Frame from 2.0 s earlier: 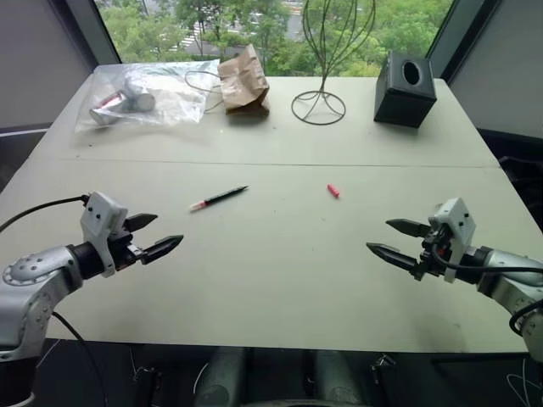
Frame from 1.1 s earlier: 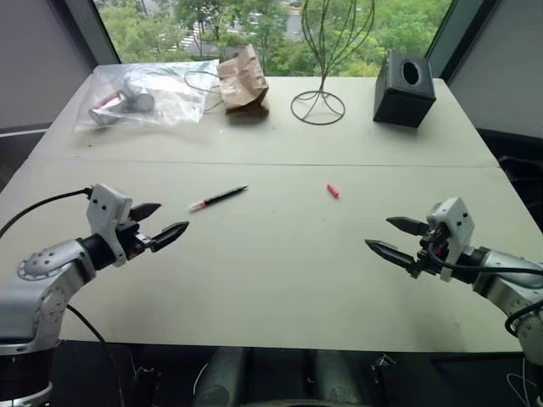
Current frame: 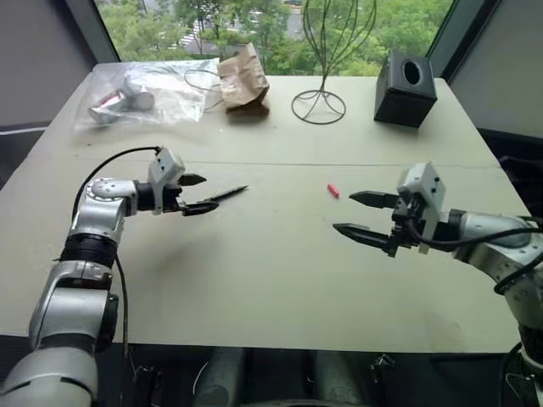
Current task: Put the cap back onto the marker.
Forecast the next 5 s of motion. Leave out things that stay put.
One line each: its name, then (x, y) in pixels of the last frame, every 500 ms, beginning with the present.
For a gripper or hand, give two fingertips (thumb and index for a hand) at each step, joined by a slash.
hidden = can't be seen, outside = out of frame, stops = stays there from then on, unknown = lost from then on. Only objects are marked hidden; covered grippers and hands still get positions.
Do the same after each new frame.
black marker with pink end: (219, 198) (219, 198) (219, 199) (219, 199) (223, 193) (226, 196) (227, 197) (227, 199) (229, 199) stops
left gripper: (207, 180)/(219, 204) (223, 183)/(237, 207) (226, 188)/(234, 203) (227, 193)/(230, 198) (231, 188)/(233, 194) (234, 191)/(236, 197) (235, 193)/(237, 199) (235, 194)/(237, 200) (237, 195)/(239, 201) stops
right gripper: (349, 196)/(332, 225) (343, 196)/(324, 224) (352, 196)/(332, 221) (365, 195)/(343, 218) (361, 191)/(338, 210) (348, 187)/(325, 204) (351, 183)/(328, 202) (361, 179)/(336, 198) (348, 176)/(324, 198) (335, 173)/(312, 197) (330, 172)/(308, 196)

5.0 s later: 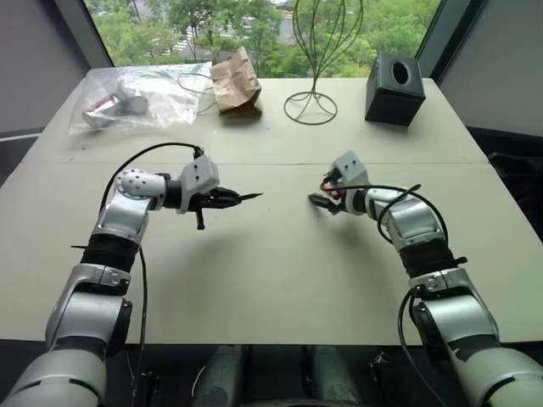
black marker with pink end: (232, 199) (232, 199) (237, 201) (244, 203) (245, 206) (239, 201) (249, 198) (252, 205) (262, 203) stops
pink marker cap: (327, 189) (325, 191) (345, 219) (359, 248) (339, 235) (335, 233) (335, 233) (335, 233) hidden (335, 233) (335, 232)
left gripper: (240, 196)/(242, 202) (241, 196)/(243, 202) (245, 197)/(247, 203) (253, 198)/(255, 204) (253, 202)/(255, 208) (246, 197)/(248, 203) (257, 194)/(259, 200) (259, 202)/(260, 208) (271, 201)/(271, 207) stops
right gripper: (330, 172)/(308, 196) (327, 187)/(322, 193) (342, 215)/(342, 223) (353, 246)/(357, 252) (337, 221)/(347, 241) (358, 181)/(326, 201) (361, 219)/(327, 225) (362, 226)/(329, 231) (356, 215)/(321, 216) (360, 222)/(327, 223) (348, 229)/(331, 230)
human hand: outside outside outside (534, 179)/(505, 169) (535, 174)/(507, 171) (535, 173)/(520, 173) (538, 174)/(528, 174) stops

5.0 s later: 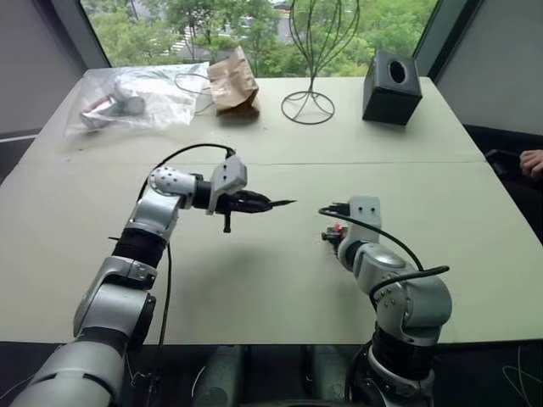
black marker with pink end: (264, 204) (264, 202) (255, 196) (265, 183) (272, 190) (283, 192) (283, 194) (288, 195) (284, 198) (282, 191) (283, 190)
pink marker cap: (335, 232) (336, 234) (370, 206) (359, 170) (330, 181) (324, 191) (324, 190) (321, 192) (315, 195) (312, 187) (313, 186)
left gripper: (271, 201)/(272, 208) (271, 198)/(272, 204) (263, 191)/(264, 197) (272, 178)/(274, 184) (280, 187)/(281, 192) (290, 189)/(291, 195) (290, 191)/(291, 197) (294, 192)/(295, 198) (291, 194)/(292, 200) (287, 188)/(288, 194) (290, 186)/(291, 192)
right gripper: (348, 229)/(331, 230) (341, 233)/(334, 236) (373, 203)/(368, 209) (360, 166)/(356, 174) (329, 178)/(328, 186) (323, 187)/(322, 195) (323, 186)/(323, 194) (319, 187)/(319, 195) (312, 191)/(313, 198) (309, 183)/(310, 190) (311, 182)/(312, 190)
human hand: (539, 178)/(531, 176) (540, 179)/(532, 180) (540, 179)/(532, 179) (531, 187)/(518, 185) (524, 210)/(516, 200) (529, 218)/(518, 209) stops

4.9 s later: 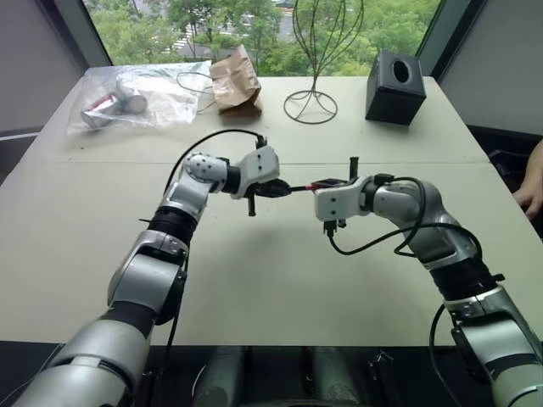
black marker with pink end: (283, 191) (282, 188) (279, 188) (278, 188) (276, 189) (274, 186) (273, 184) (283, 190) (252, 188) (213, 194) (197, 208)
pink marker cap: (314, 187) (310, 183) (307, 182) (306, 185) (306, 188) hidden hidden hidden (275, 180) (230, 173) (209, 186)
left gripper: (290, 187)/(292, 192) (287, 184)/(289, 190) (285, 183)/(288, 189) (284, 184)/(285, 190) (283, 186)/(284, 191) (282, 183)/(282, 188) (283, 181)/(283, 186) (294, 187)/(293, 192) (262, 183)/(263, 189) (217, 186)/(222, 189) (187, 193)/(219, 196)
right gripper: (311, 183)/(312, 191) (308, 179)/(309, 186) (305, 178)/(306, 185) (304, 181)/(305, 188) (302, 184)/(303, 191) (300, 182)/(300, 189) (298, 179)/(299, 191) (294, 186)/(298, 219) (343, 157)/(318, 181) (377, 159)/(343, 176) (384, 167)/(348, 179)

